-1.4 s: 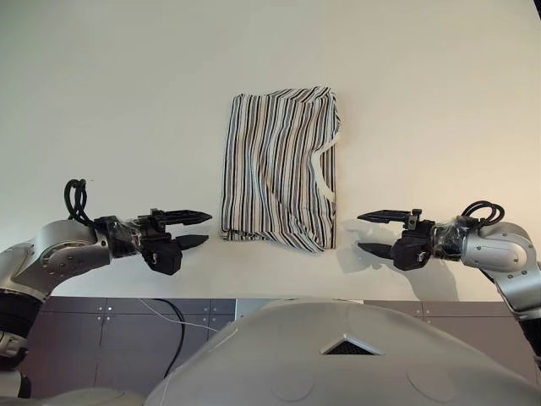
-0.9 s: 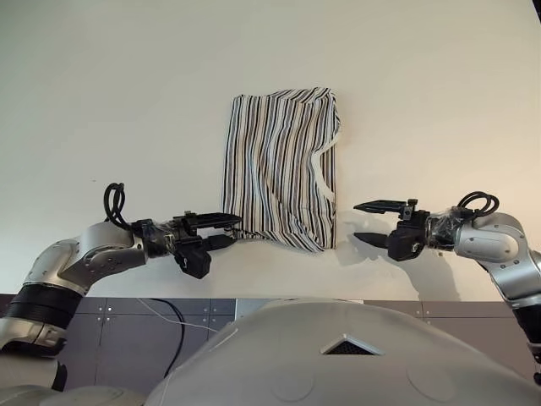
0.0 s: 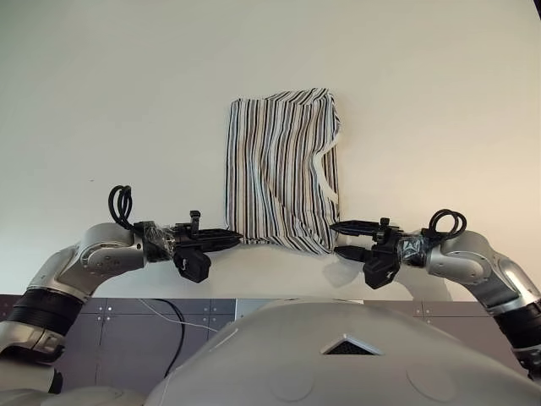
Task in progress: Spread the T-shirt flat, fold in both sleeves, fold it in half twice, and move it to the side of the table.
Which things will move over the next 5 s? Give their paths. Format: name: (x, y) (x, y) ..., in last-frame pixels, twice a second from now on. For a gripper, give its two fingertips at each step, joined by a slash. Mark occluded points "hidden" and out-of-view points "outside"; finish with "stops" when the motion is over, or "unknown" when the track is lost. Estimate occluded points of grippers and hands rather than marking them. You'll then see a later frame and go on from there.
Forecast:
striped T-shirt: (283, 172) (280, 177) (280, 177) (286, 180) (305, 189) (306, 159) (304, 162) (312, 162) (435, 123) (536, 150) (534, 146)
left gripper: (243, 235)/(241, 241) (239, 240)/(236, 246) (239, 239)/(237, 245) (245, 239)/(242, 245) (254, 219)/(253, 226) (251, 117)/(255, 125) (237, 74)/(249, 90) (259, 140)/(265, 146) (205, 82)/(214, 99) (232, 89)/(240, 105) (218, 88)/(236, 89)
right gripper: (330, 226)/(334, 249) (341, 243)/(345, 266) (319, 230)/(324, 253) (336, 234)/(341, 244) (373, 209)/(376, 222) (353, 105)/(350, 113) (341, 81)/(336, 96) (305, 146)/(304, 158) (452, 113)/(440, 118) (539, 156)/(529, 164) (422, 69)/(407, 71)

